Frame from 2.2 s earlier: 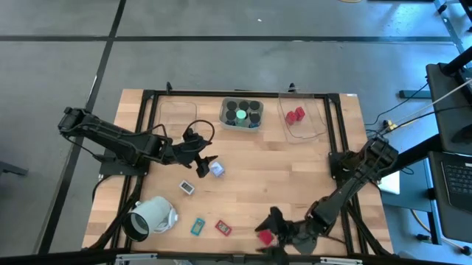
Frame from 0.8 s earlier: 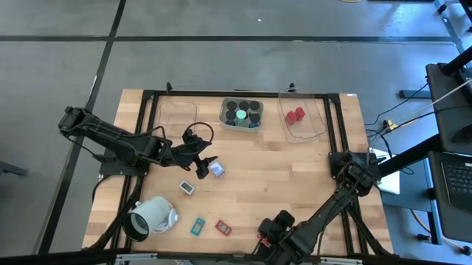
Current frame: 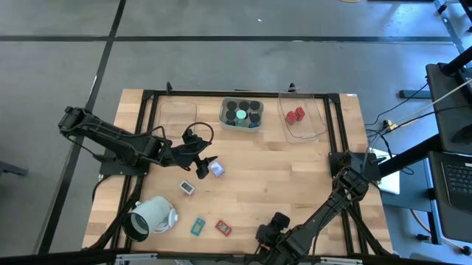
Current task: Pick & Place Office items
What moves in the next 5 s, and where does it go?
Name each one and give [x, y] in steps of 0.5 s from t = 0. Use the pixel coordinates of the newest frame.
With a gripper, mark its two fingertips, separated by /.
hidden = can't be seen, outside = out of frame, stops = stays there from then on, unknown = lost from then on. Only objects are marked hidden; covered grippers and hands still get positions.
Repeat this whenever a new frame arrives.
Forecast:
red block: [299, 113] [299, 113] [299, 113] hidden hidden hidden hidden hidden hidden hidden [289, 112]
robot's right gripper: [260, 243]/[268, 225] [263, 238]/[268, 228] [275, 190]/[283, 180] [286, 124]/[296, 116] [306, 115]/[315, 109] [301, 123]/[309, 118] [295, 128]/[304, 124] [295, 129]/[303, 124] [291, 130]/[299, 126] [290, 130]/[300, 124] [298, 117]/[310, 111]

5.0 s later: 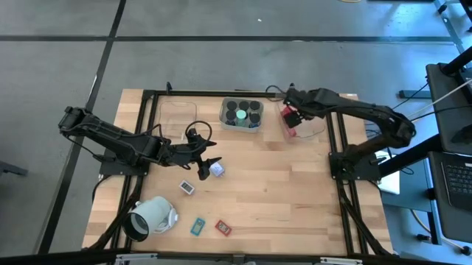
lavender block: [217, 169] [217, 169] [217, 169] [217, 169] [217, 169] [221, 167] [226, 164] [229, 161] [229, 156] [230, 151] [231, 145]
robot's left gripper: [217, 144]/[221, 157] [217, 144]/[222, 157] [219, 145]/[224, 158] [220, 147]/[223, 161] [219, 163]/[216, 176] [221, 164]/[216, 176] [219, 165]/[217, 174] [232, 153]/[233, 165] [230, 149]/[232, 161] [228, 143]/[231, 154] [233, 139]/[237, 150]
robot's right gripper: [298, 117]/[310, 111] [278, 131]/[288, 123] [274, 154]/[283, 143] [270, 167]/[278, 154] [270, 167]/[278, 154] [270, 167]/[278, 155] [270, 167]/[278, 155] [258, 169]/[268, 159] [239, 161]/[246, 152] [233, 152]/[240, 143] [232, 146]/[240, 137]

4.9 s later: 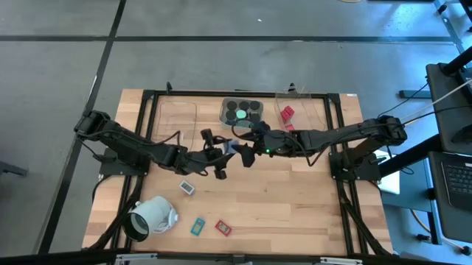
lavender block: [231, 146] [233, 141] [233, 137] [233, 135] hidden hidden hidden hidden hidden hidden [299, 119]
robot's left gripper: [232, 140]/[236, 151] [234, 136]/[238, 147] [232, 131]/[236, 142] [230, 129]/[236, 141] [227, 128]/[236, 143] [225, 127]/[236, 141] [228, 134]/[237, 149] [228, 134]/[237, 149] [228, 134]/[237, 149] [228, 134]/[237, 149] [227, 163]/[229, 181]
robot's right gripper: [232, 146]/[240, 137] [232, 145]/[239, 138] [230, 140]/[234, 136] [230, 136]/[233, 133] [238, 125]/[242, 122] [279, 112]/[285, 110] [304, 111]/[309, 109] [300, 115]/[306, 114] [299, 118]/[304, 116] [298, 118]/[305, 116] [299, 105]/[310, 101]

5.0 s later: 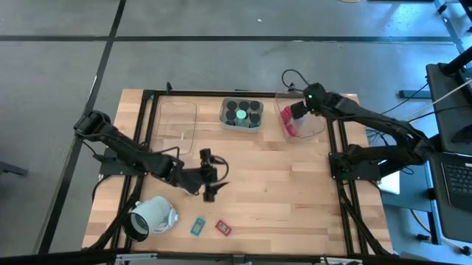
robot's left gripper: [227, 163]/[229, 181] [195, 183]/[192, 197] [194, 186]/[188, 198] [191, 183]/[185, 194] [190, 184]/[185, 192] [197, 185]/[194, 191] [204, 156]/[202, 163] [181, 113]/[185, 119] [167, 114]/[173, 118] [175, 126]/[181, 129] [177, 125]/[182, 127]
robot's right gripper: [299, 105]/[310, 101] [293, 108]/[302, 104] [285, 121]/[294, 116] [282, 136]/[290, 129] [284, 148]/[291, 139] [285, 149]/[292, 140] [281, 153]/[288, 144] [279, 158]/[286, 148] stops

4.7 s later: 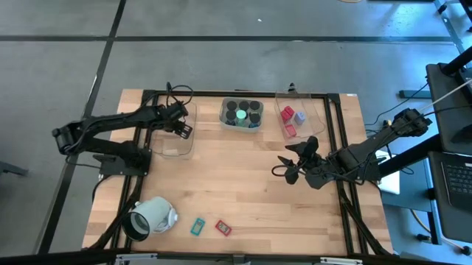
robot's left gripper: [176, 125]/[181, 128] [177, 126]/[182, 129] [178, 125]/[184, 129] [173, 121]/[182, 127] [201, 134]/[208, 140] [210, 197]/[213, 206] [193, 218]/[199, 226] [197, 216]/[202, 225] [201, 215]/[199, 227] stops
robot's right gripper: [278, 156]/[286, 147] [278, 156]/[286, 147] [278, 156]/[286, 147] [278, 156]/[286, 147] [278, 156]/[286, 147] [278, 156]/[286, 147] [278, 159]/[285, 150] [278, 159]/[285, 150] [275, 164]/[283, 155] [275, 169]/[282, 160] [276, 170]/[282, 162]

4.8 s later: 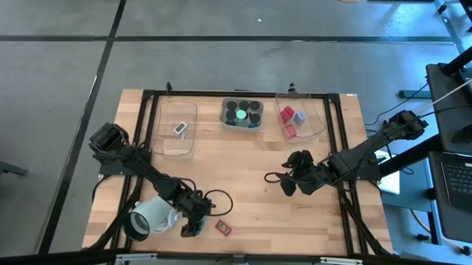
teal stamp: [198, 227] [198, 227] [198, 227] [198, 227] [198, 227] [198, 227] [198, 227] [198, 227] [198, 227] [199, 227] [206, 205]
robot's left gripper: [202, 216]/[200, 230] [206, 211]/[205, 225] [207, 211]/[209, 223] [201, 190]/[210, 201] [193, 211]/[208, 218] [191, 224]/[207, 231] [190, 219]/[205, 228] [191, 218]/[205, 228] [195, 218]/[206, 225] [200, 218]/[206, 222] [207, 198]/[212, 203]
robot's right gripper: [276, 174]/[282, 165] [276, 175]/[282, 166] [280, 187]/[284, 178] stops

